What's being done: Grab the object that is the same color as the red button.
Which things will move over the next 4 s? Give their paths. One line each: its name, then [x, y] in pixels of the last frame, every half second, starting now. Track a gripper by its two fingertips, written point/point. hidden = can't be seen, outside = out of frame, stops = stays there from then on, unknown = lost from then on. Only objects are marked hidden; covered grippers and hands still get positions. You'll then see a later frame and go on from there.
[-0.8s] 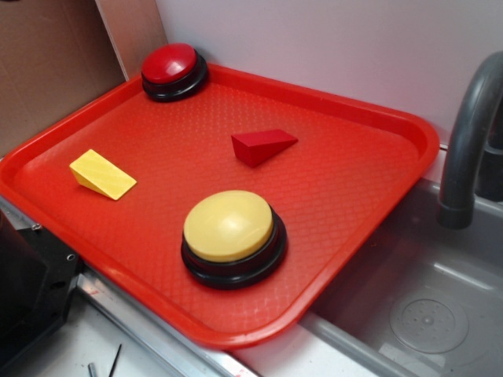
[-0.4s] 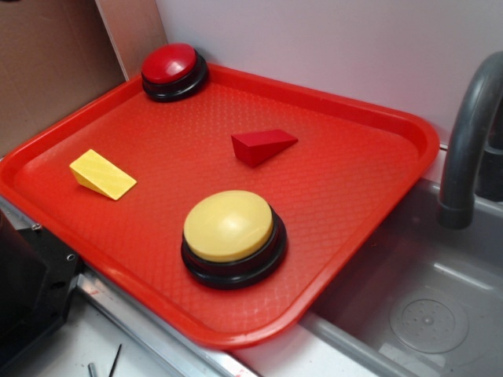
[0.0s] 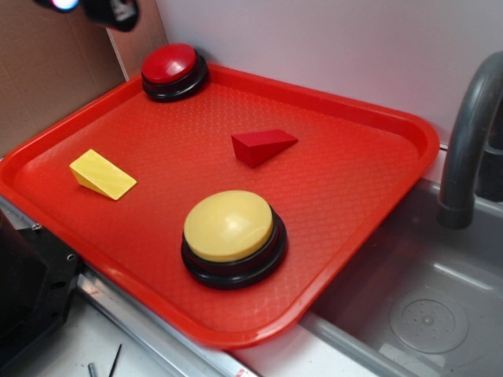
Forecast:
robot's right gripper: [101, 20]/[147, 36] [187, 79]/[233, 94] [211, 129]/[253, 148] [247, 150]/[287, 171] [259, 151]/[303, 171] [238, 121]/[294, 130] [252, 127]/[310, 130] [257, 148]/[314, 153] [254, 147]/[300, 153]

